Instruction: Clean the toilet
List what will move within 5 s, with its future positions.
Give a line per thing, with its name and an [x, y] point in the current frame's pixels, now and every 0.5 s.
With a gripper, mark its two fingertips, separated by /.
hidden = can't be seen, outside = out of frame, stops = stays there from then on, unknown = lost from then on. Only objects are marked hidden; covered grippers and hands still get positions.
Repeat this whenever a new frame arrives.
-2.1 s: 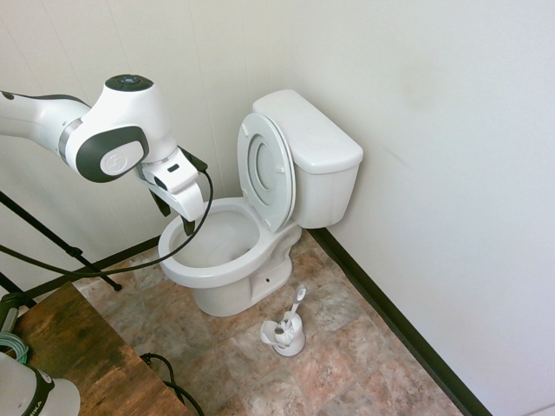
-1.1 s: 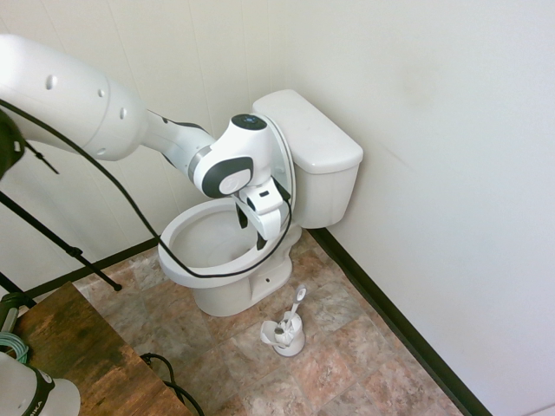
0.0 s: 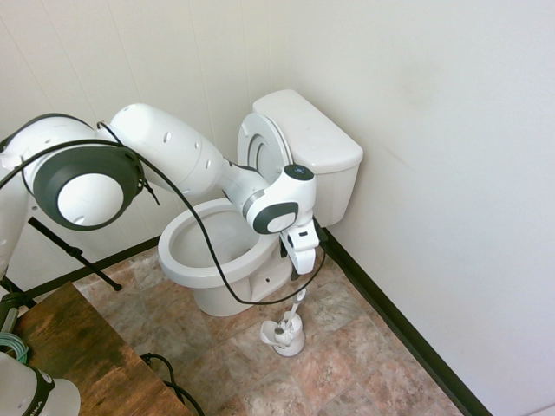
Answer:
white toilet brush: [290, 317] [290, 317] [290, 317] [290, 317] [290, 317] [290, 317] [291, 317] [290, 317] [288, 317] [284, 314] [272, 293]
robot gripper: [284, 257]/[294, 280] [290, 270]/[299, 293] [294, 282]/[303, 304] [296, 286]/[303, 307] [299, 287]/[304, 303] [301, 290]/[303, 299] [303, 294]/[304, 300] [300, 297]/[302, 303] [294, 300]/[295, 306] [285, 299]/[287, 305] [265, 275]/[267, 281]

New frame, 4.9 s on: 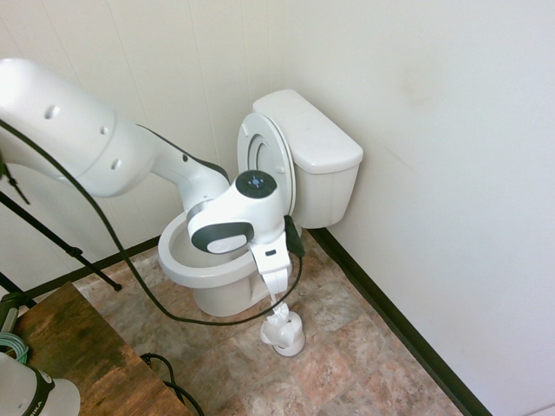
white toilet brush: [277, 300] [245, 248] [209, 218] [211, 211] [216, 211] [221, 211] [224, 211] [213, 212] [201, 223] [213, 226] [226, 229]
robot gripper: [270, 283]/[271, 289] [231, 219]/[234, 224] [188, 190]/[193, 194] [189, 176]/[193, 180] [195, 177]/[200, 180] [202, 178]/[207, 182] [206, 179]/[211, 183] [192, 179]/[197, 182] [177, 191]/[183, 194] [191, 199]/[197, 202] [206, 207]/[211, 210]

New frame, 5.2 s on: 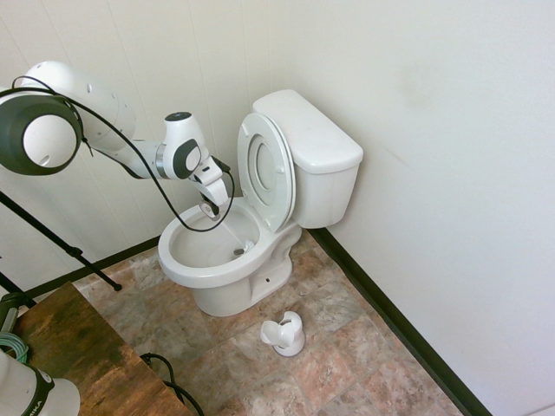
white toilet brush: [231, 231] [232, 223] [233, 216] [229, 208] [213, 199] [227, 211] [250, 246] [258, 268] [263, 288] [269, 301] [275, 307]
robot gripper: [212, 210]/[217, 213] [214, 198]/[219, 201] [215, 186]/[221, 189] [210, 173]/[216, 177] [192, 160]/[198, 164] [203, 172]/[210, 176] [230, 208]/[237, 212] [242, 233]/[248, 237] [252, 256]/[257, 260] [261, 272]/[266, 277] [269, 280]/[273, 285]

